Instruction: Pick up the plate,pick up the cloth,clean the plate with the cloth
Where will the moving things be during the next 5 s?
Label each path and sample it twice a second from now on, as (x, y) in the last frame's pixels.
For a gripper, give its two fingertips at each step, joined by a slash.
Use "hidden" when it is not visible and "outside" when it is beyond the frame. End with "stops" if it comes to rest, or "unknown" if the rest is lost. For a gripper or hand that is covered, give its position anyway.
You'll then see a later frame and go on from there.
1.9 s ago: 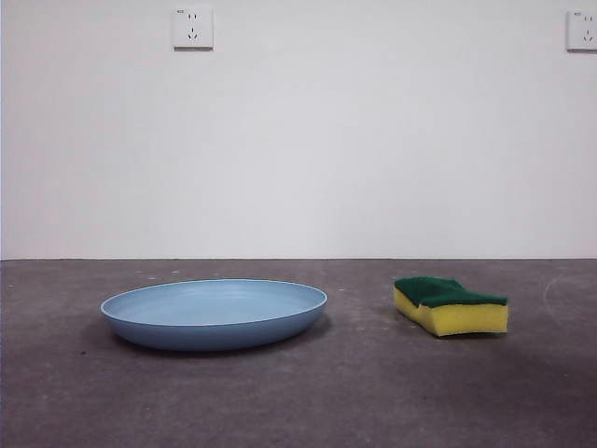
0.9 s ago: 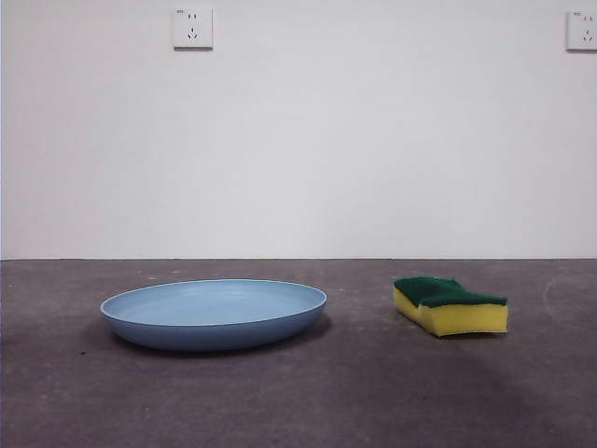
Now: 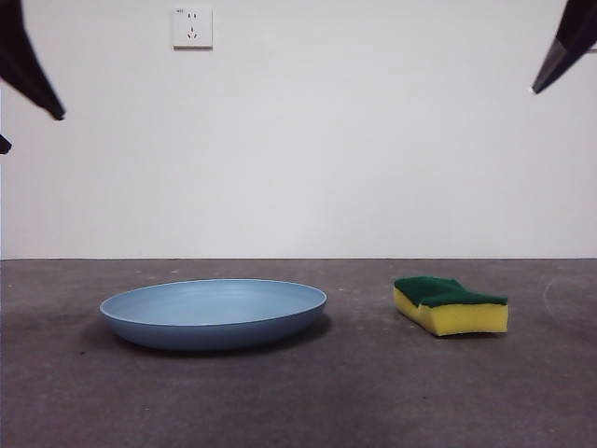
blue plate: (214, 315) (214, 315) (214, 315) (218, 315) (225, 292) (207, 161) (186, 135) (172, 152) (205, 169) (264, 169) (269, 165)
green and yellow sponge: (451, 306) (451, 306) (451, 306) (451, 306) (451, 306) (451, 306) (452, 307) (442, 278) (363, 176) (250, 133) (257, 136)
left gripper: (9, 149)/(62, 118) (64, 228)/(128, 197) (96, 300)/(159, 280) (116, 313)/(160, 299) (138, 287)/(146, 285) (121, 148)/(128, 145) (100, 118)/(106, 116) (88, 129)/(94, 127) (118, 143)/(125, 141) (172, 141)/(179, 140) (175, 140)/(182, 139)
right gripper: (534, 91)/(595, 140) (525, 88)/(595, 137) (525, 88)/(595, 137) (522, 84)/(595, 134) (504, 85)/(584, 132) (435, 149)/(511, 174) (412, 253)/(483, 256) (424, 279)/(467, 272) (363, 173)/(378, 169) (250, 131)/(265, 127) (259, 136)/(274, 131)

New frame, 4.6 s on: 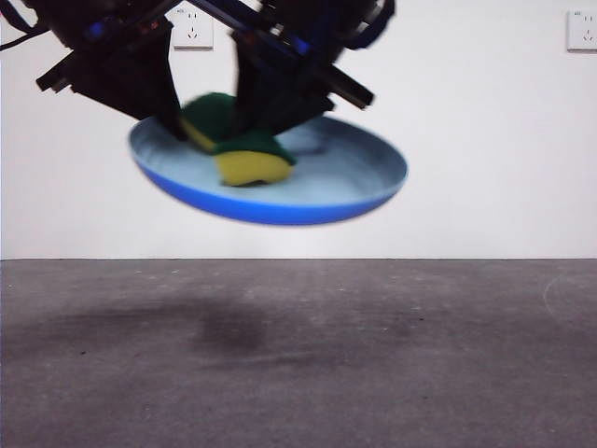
blue plate: (269, 168) (269, 165) (273, 159) (294, 146) (282, 148) (245, 241) (221, 309) (220, 316) stops
green and yellow sponge: (237, 140) (261, 135) (288, 137) (323, 163) (291, 129) (363, 55) (437, 5) (441, 110) (434, 270) (454, 304) (459, 305)
left gripper: (176, 140)/(184, 139) (175, 140)/(182, 139) (177, 137)/(184, 136) (195, 124)/(202, 123) (184, 132)/(191, 131) (158, 223)/(165, 222) (132, 272)/(163, 270) (109, 152)/(169, 136) (67, 17)/(128, 2) (48, 4)/(109, 0) outside
right gripper: (238, 138)/(253, 134) (263, 135)/(278, 131) (289, 139)/(305, 134) (315, 165)/(334, 158) (292, 125)/(309, 122) outside outside outside (421, 273)/(450, 264) (410, 251)/(481, 248) outside

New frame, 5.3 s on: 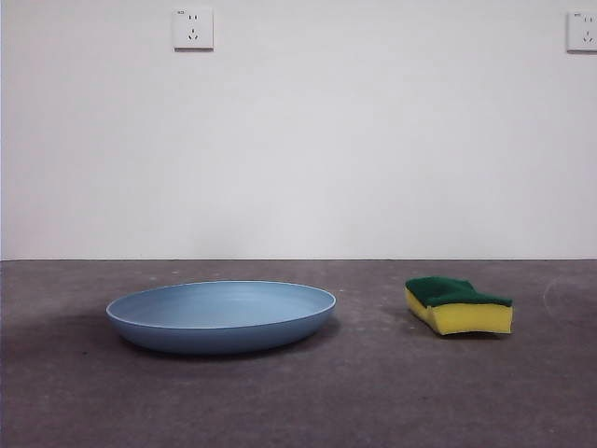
left gripper: outside (0, 66)/(14, 31) (0, 84)/(18, 50) (0, 85)/(10, 51) outside outside outside outside outside outside outside

